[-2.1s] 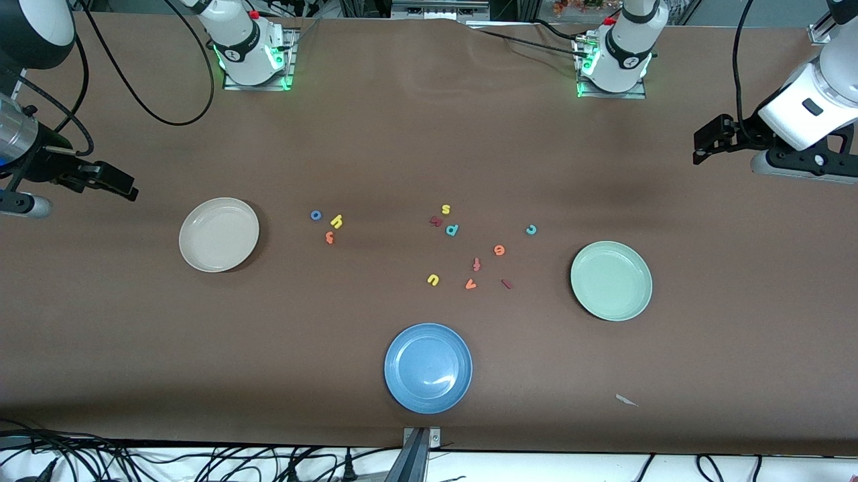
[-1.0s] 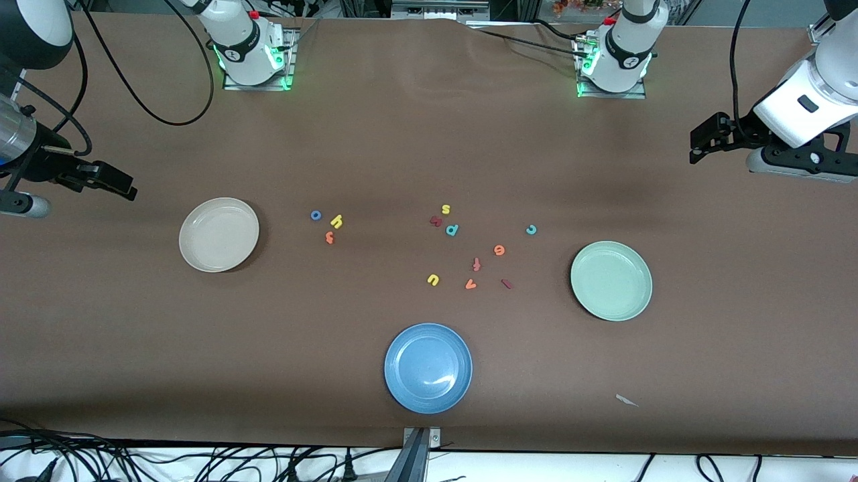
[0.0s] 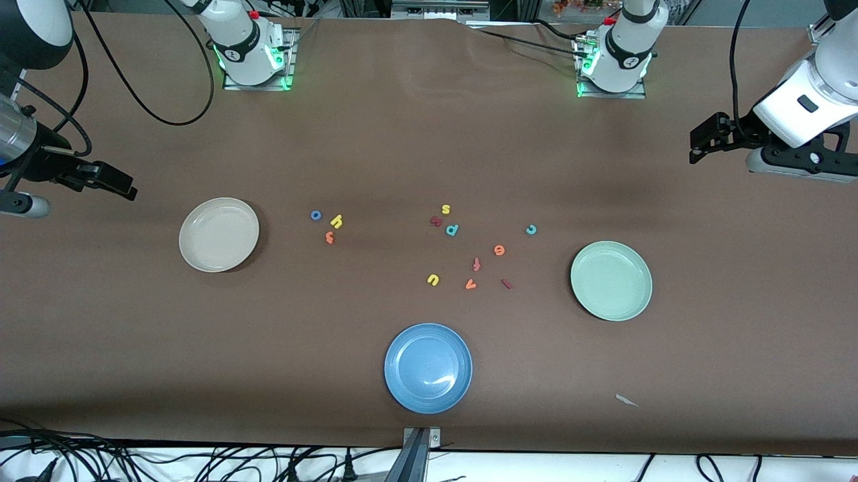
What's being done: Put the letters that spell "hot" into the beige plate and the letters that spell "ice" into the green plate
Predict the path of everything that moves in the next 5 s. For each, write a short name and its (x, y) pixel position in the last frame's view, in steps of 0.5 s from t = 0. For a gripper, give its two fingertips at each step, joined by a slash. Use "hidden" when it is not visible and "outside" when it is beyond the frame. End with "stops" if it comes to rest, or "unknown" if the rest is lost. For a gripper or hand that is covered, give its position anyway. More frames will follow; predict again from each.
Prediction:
robot's right gripper: (85, 188)/(133, 196) (86, 188)/(134, 196) (87, 189)/(134, 196) (89, 190)/(136, 197) (90, 191)/(137, 198) (90, 191)/(137, 198) (90, 191)/(137, 198) (90, 191)/(137, 198) (90, 191)/(137, 199) (91, 191)/(137, 199) (105, 192)/(151, 200)

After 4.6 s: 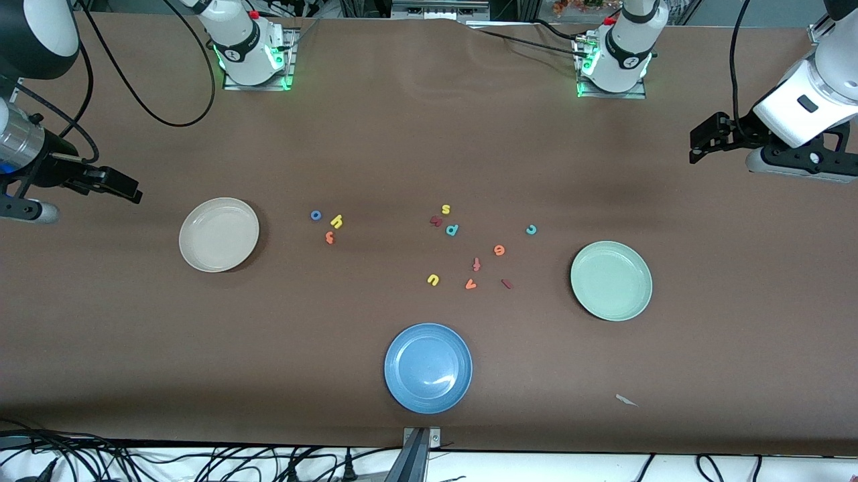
robot's left gripper: (693, 159)/(746, 166) (692, 159)/(746, 166) (644, 175)/(693, 186) (572, 237)/(613, 253) (527, 257)/(558, 281) (524, 268)/(548, 298) (525, 275)/(554, 298) (509, 273)/(545, 276) (491, 279)/(523, 266) (491, 284)/(507, 271) (491, 282)/(503, 272)
robot's right gripper: (91, 191)/(138, 199) (120, 192)/(166, 201) (196, 204)/(237, 216) (246, 204)/(285, 212) (276, 207)/(310, 213) (293, 211)/(322, 215) (298, 209)/(325, 213) (302, 215)/(327, 218) (311, 217)/(322, 218) (298, 214)/(308, 215) (216, 210)/(227, 211)

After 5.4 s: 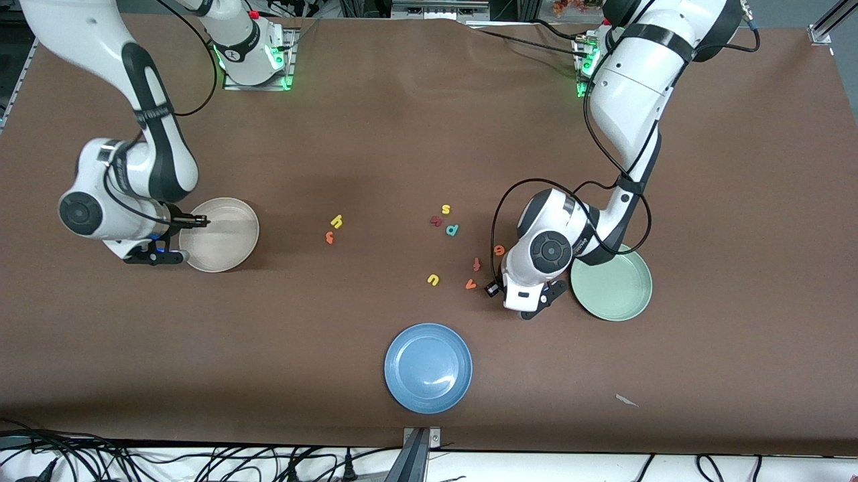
robot's left gripper: (495, 284)/(505, 276) (502, 287)/(511, 280) (505, 285)/(508, 283) (548, 286)/(551, 285) (587, 287)/(594, 284) (548, 277)/(581, 272) (503, 250)/(539, 258) (484, 241)/(513, 249) (487, 240)/(511, 248) stops
robot's right gripper: (192, 223)/(203, 223) (186, 226)/(211, 226) (194, 224)/(230, 228) (258, 225)/(291, 234) (303, 234)/(331, 246) (310, 237)/(333, 246) (317, 236)/(339, 244) (322, 238)/(336, 244) (327, 240)/(332, 242) (318, 239)/(324, 242) (239, 234)/(246, 236)

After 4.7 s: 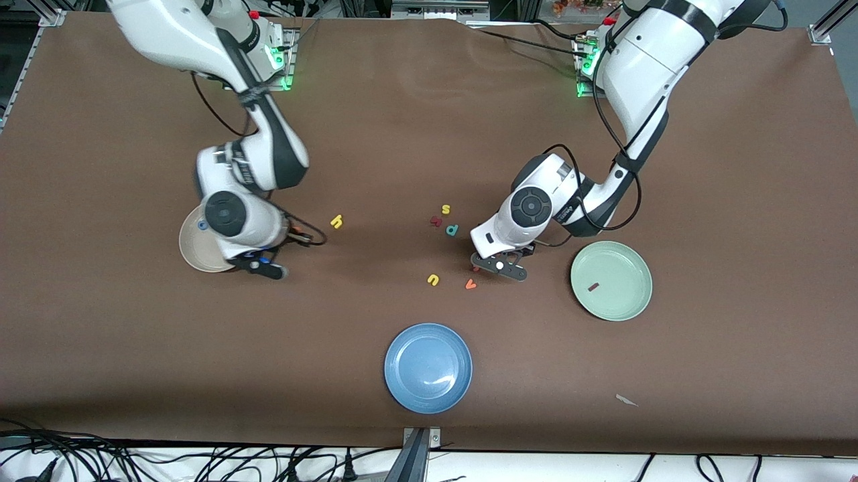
robot's left gripper: (489, 243)/(509, 250) (490, 244)/(504, 249) (493, 246)/(503, 250) (535, 261)/(546, 264) (590, 269)/(601, 272) (575, 261)/(606, 269) (534, 234)/(569, 242) (517, 224)/(545, 227) (517, 227)/(540, 228) (524, 229)/(535, 229) (527, 230)/(537, 230)
robot's right gripper: (291, 235)/(297, 238) (216, 232)/(223, 233) (211, 232)/(225, 234) (201, 229)/(237, 233) (255, 223)/(288, 236) (311, 221)/(340, 240) (324, 220)/(348, 239) (324, 212)/(346, 231) (326, 212)/(347, 230) (329, 216)/(345, 229) (334, 220)/(341, 226)

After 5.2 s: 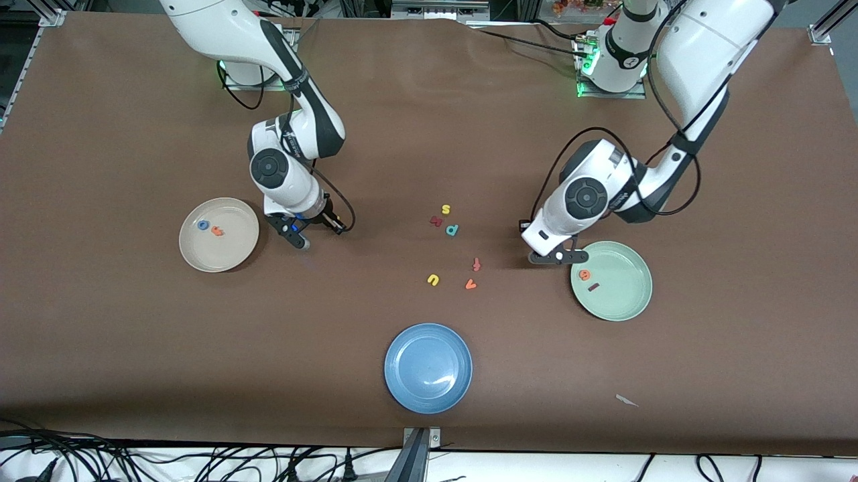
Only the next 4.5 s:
robot's left gripper: (536, 232)/(546, 232) (597, 256)/(608, 259) (602, 264)/(626, 270) (592, 262)/(632, 274) (613, 241)/(661, 253) (673, 203)/(728, 214) (694, 187)/(749, 194) (683, 173)/(738, 182) stops
robot's right gripper: (332, 222)/(338, 227) (266, 216)/(274, 221) (230, 218)/(239, 221) (225, 218)/(244, 223) (169, 213)/(206, 225) (104, 208)/(148, 218) (61, 195)/(110, 205) (31, 194)/(84, 203) (56, 220)/(107, 227) (53, 217)/(105, 223)

